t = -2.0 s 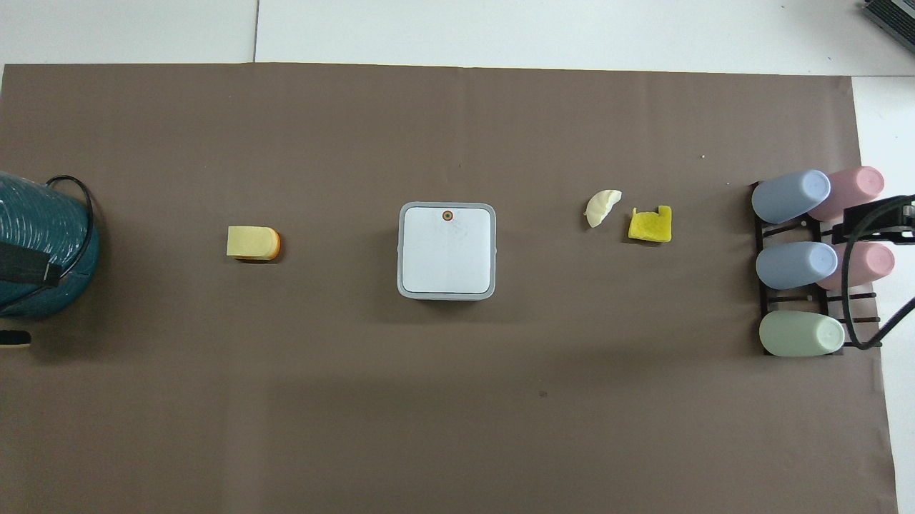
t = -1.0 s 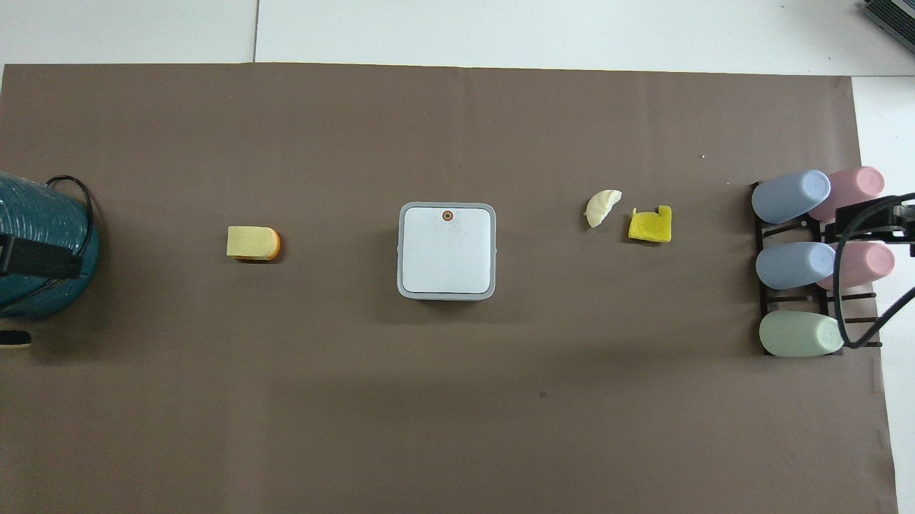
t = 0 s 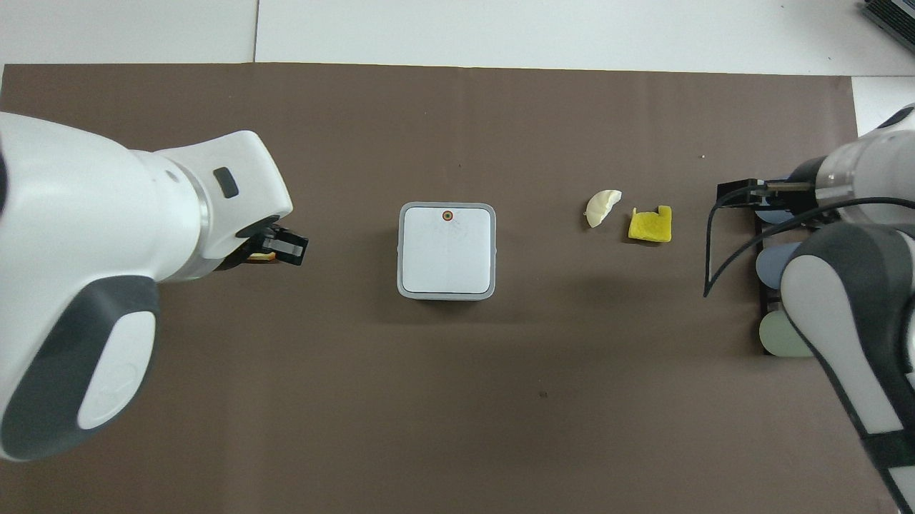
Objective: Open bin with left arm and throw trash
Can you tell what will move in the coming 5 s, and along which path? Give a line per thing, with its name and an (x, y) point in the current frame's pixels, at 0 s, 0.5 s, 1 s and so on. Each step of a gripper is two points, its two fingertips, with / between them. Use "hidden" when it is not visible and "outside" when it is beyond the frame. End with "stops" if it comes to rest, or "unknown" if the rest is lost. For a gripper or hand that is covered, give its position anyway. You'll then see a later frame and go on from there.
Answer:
white bin lid: (446, 250) (446, 250) (446, 250) (446, 250) (446, 255) (446, 281) stops
yellow sponge scrap: (650, 224) (650, 224) (650, 224) (650, 224) (649, 224) (634, 217) (584, 199) (466, 223) (460, 247) stops
robot's left gripper: (282, 232)/(281, 232) (389, 216)/(388, 216) (445, 222)/(444, 222) (447, 218)/(446, 218) (435, 224)/(435, 224) (362, 247)/(361, 247) (259, 234)/(239, 233) (191, 215)/(120, 216) (164, 242)/(88, 243) (164, 245)/(87, 245) (155, 245)/(77, 240)
robot's right gripper: (780, 201)/(716, 198) (691, 190)/(637, 194) (681, 200)/(632, 210) (690, 203)/(642, 213) (677, 221)/(638, 228) (646, 216)/(643, 217) (598, 193)/(596, 192) (476, 216)/(474, 216) (466, 237)/(449, 232) (501, 230)/(445, 214) (628, 171)/(573, 166)

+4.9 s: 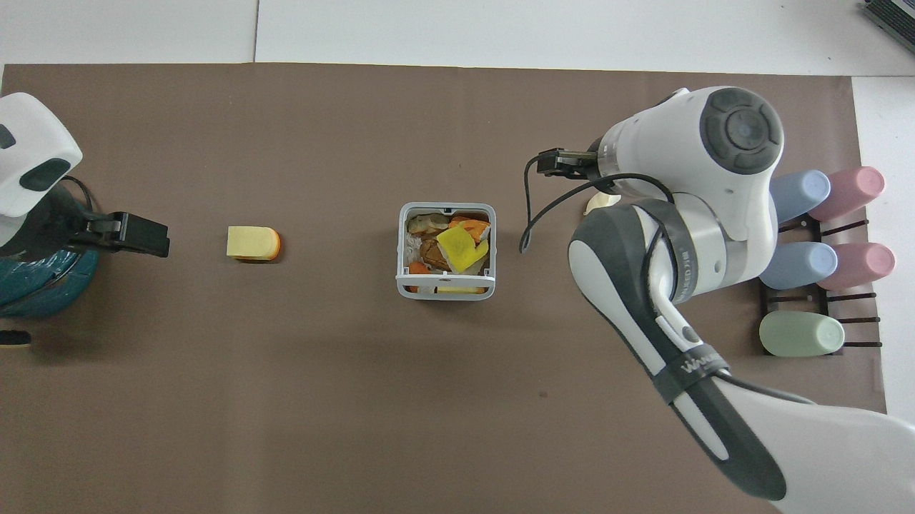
yellow sponge scrap: (460, 248) (460, 248) (460, 248) (460, 248) (460, 248) (460, 248) (460, 248) (461, 252) (455, 251) (446, 252) (442, 253)
cream dumpling-shaped scrap: (602, 207) (602, 207) (602, 207) (602, 207) (602, 207) (601, 213) (522, 224) (452, 241) (433, 257) (424, 259) (420, 257)
pale yellow chunk with orange crust: (253, 243) (253, 243) (253, 243) (253, 243) (253, 243) (255, 244) (253, 245) (246, 233) (266, 219) (311, 213) (387, 209)
robot's left gripper: (160, 245)/(83, 243) (137, 231)/(60, 225) (145, 222)/(72, 217) (202, 215)/(141, 211) (250, 219)/(195, 213) (267, 239)/(217, 233) (260, 245)/(238, 242) (246, 233)/(241, 232) (258, 214)/(253, 213) (305, 213)/(300, 213) (387, 206)/(382, 206)
robot's right gripper: (606, 177)/(550, 169) (630, 186)/(580, 184) (627, 211)/(579, 209) (626, 208)/(579, 206) (611, 206)/(587, 204) (599, 207)/(595, 206) (541, 212)/(535, 210) (455, 234)/(450, 230) (447, 246)/(431, 231) (464, 255)/(422, 216) (558, 205)/(506, 177)

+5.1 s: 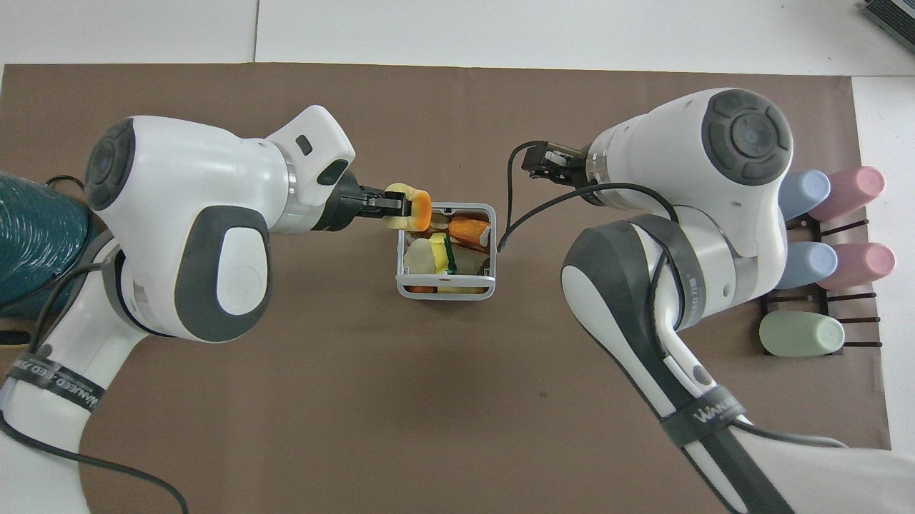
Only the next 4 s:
pale yellow chunk with orange crust: (409, 207) (439, 224) (433, 223) (466, 253) stops
robot's left gripper: (407, 205)/(402, 204) (456, 224)/(429, 220) (464, 224)/(411, 217) (488, 237)/(434, 228) (467, 239)/(413, 233) (371, 232)/(313, 221) (288, 231)/(225, 221) (182, 243)/(109, 237) (92, 249)/(10, 244)
robot's right gripper: (593, 193)/(537, 172) (731, 177)/(664, 167) (877, 207)/(796, 194) outside/(838, 209) outside/(838, 211) outside/(848, 216) outside/(838, 219) (886, 230)/(805, 221) (881, 233)/(801, 224)

